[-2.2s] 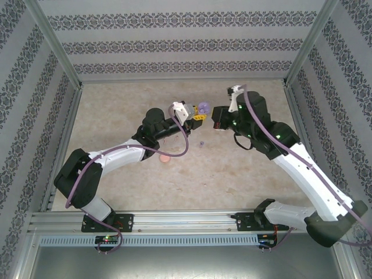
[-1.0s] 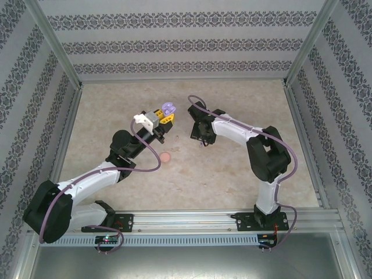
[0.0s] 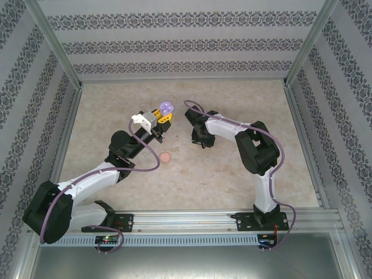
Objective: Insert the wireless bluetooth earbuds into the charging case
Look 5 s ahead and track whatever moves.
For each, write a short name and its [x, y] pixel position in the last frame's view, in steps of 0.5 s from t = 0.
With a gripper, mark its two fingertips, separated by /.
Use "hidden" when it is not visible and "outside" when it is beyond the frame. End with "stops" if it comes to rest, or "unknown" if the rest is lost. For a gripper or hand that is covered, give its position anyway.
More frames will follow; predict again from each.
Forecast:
purple charging case: [166, 108] [166, 108] [166, 109] [168, 109] [173, 109] [186, 106] [196, 105] stops
robot's left gripper: [168, 110]/[170, 113] [168, 111]/[171, 113] [168, 111]/[171, 113] [168, 111]/[171, 114] [174, 109]/[176, 112] [188, 108]/[190, 111] [198, 107]/[200, 110] stops
robot's right gripper: [199, 142]/[206, 144] [200, 142]/[204, 143] [200, 141]/[203, 142] [202, 132]/[205, 132] [208, 104]/[211, 106] [213, 89]/[216, 90] [203, 97]/[205, 98] [199, 97]/[202, 98] [199, 99]/[202, 100] [199, 101]/[202, 102] [198, 101]/[204, 103]

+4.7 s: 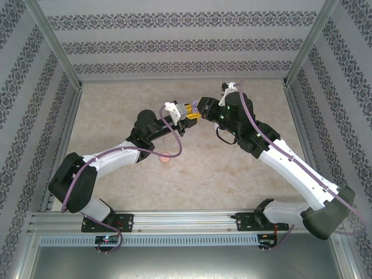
purple charging case: [197, 106] [197, 106] [201, 109] [203, 113] [208, 117] [210, 113] hidden [209, 126] stops
robot's left gripper: [199, 109]/[201, 112] [199, 108]/[201, 112] [201, 112]/[203, 116] [204, 115]/[205, 119] [207, 113]/[209, 116] [211, 116]/[213, 117] [206, 129]/[209, 129] [197, 127]/[207, 124] [179, 119]/[193, 117] [140, 119]/[160, 114] [111, 121]/[129, 111]
robot's right gripper: [199, 102]/[202, 103] [198, 100]/[207, 104] [215, 86]/[219, 88] [200, 100]/[200, 100] [227, 116]/[228, 117] [229, 139]/[237, 144] [228, 119]/[240, 127] [217, 108]/[229, 117] [206, 103]/[217, 109] [183, 105]/[196, 109] [163, 135]/[176, 136]

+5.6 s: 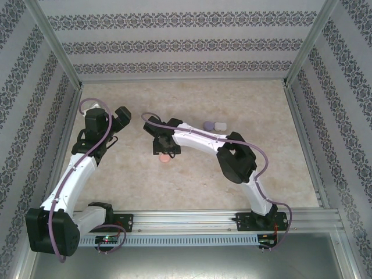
pink charging case: [165, 157] [165, 157] [165, 157] [169, 149] [177, 135] [184, 122] [188, 118] [188, 119] [188, 119] [188, 119] [191, 118]
robot's left gripper: [110, 124]/[125, 112] [110, 124]/[125, 112] [111, 124]/[127, 112] [127, 127]/[140, 119] [161, 123]/[172, 124] [177, 124]/[184, 126] [183, 118]/[188, 119] [185, 118]/[188, 118] [185, 118]/[187, 118] [186, 118]/[188, 118] [189, 117]/[190, 117]
robot's right gripper: [160, 151]/[174, 151] [159, 156]/[172, 156] [162, 157]/[170, 157] [170, 146]/[179, 147] [193, 114]/[199, 121] [188, 112]/[193, 120] [184, 112]/[189, 120] [185, 113]/[189, 121] [185, 113]/[189, 121] [185, 110]/[190, 122] [206, 105]/[214, 113]

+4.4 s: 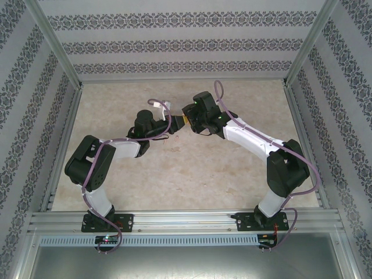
robot's left gripper: [186, 118]/[187, 118] [188, 119]/[190, 120] [191, 115]/[192, 116] [191, 116]/[193, 117] [191, 114]/[192, 115] stops
robot's right gripper: [185, 112]/[189, 121] [203, 103]/[210, 113] [198, 116]/[206, 118] [196, 117]/[202, 118] [204, 121]/[209, 123] [197, 114]/[202, 115] [197, 113]/[202, 114] [203, 116]/[207, 117] [198, 115]/[202, 116] [197, 115]/[200, 116] [195, 114]/[198, 115]

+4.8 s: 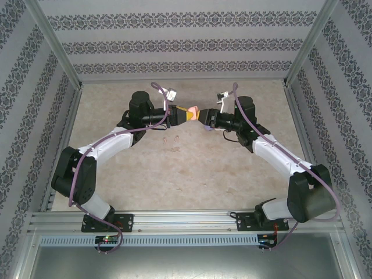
pink charging case: [192, 113] [192, 113] [194, 112] [198, 115] [195, 123] [191, 125] [191, 124] [180, 116] [169, 107] [154, 99] [131, 93]
robot's left gripper: [192, 113]/[193, 114] [191, 113]/[192, 114] [191, 112]/[194, 115] [185, 106]/[191, 113] [186, 124]/[190, 130] [188, 127]/[191, 131] [189, 127]/[191, 130] [190, 128]/[190, 129] [175, 121]/[176, 122] [156, 103]/[159, 104] [128, 93]/[131, 94]
robot's right gripper: [196, 115]/[199, 115] [195, 114]/[196, 115] [196, 113]/[196, 113] [203, 117]/[203, 117] [200, 123]/[200, 123] [195, 125]/[195, 125] [195, 125]/[195, 125] [195, 124]/[195, 124] [198, 121]/[206, 118] [180, 130]/[190, 131] [162, 131]/[171, 133]

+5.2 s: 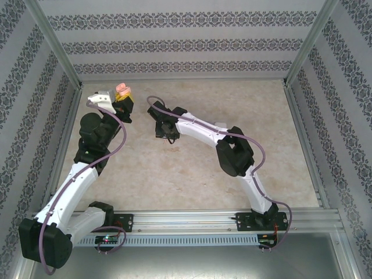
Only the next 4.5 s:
pink charging case: [124, 90] [126, 91] [126, 91] [127, 91] [128, 91] [130, 91] [138, 89] [163, 107] [191, 110] [201, 106]
robot's left gripper: [125, 93]/[129, 93] [128, 94]/[131, 94] [128, 94]/[131, 94] [129, 94]/[132, 94] [130, 94]/[133, 94] [132, 94]/[135, 95] [139, 92]/[142, 93] [163, 110]/[165, 112] [193, 113]/[194, 116] [202, 110]/[203, 113]
robot's right gripper: [162, 134]/[170, 135] [163, 135]/[170, 136] [164, 138]/[170, 138] [163, 138]/[168, 139] [163, 139]/[166, 140] [165, 139]/[166, 139] [178, 118]/[179, 118] [204, 98]/[205, 98] [206, 97]/[207, 96] [207, 100]/[209, 99]

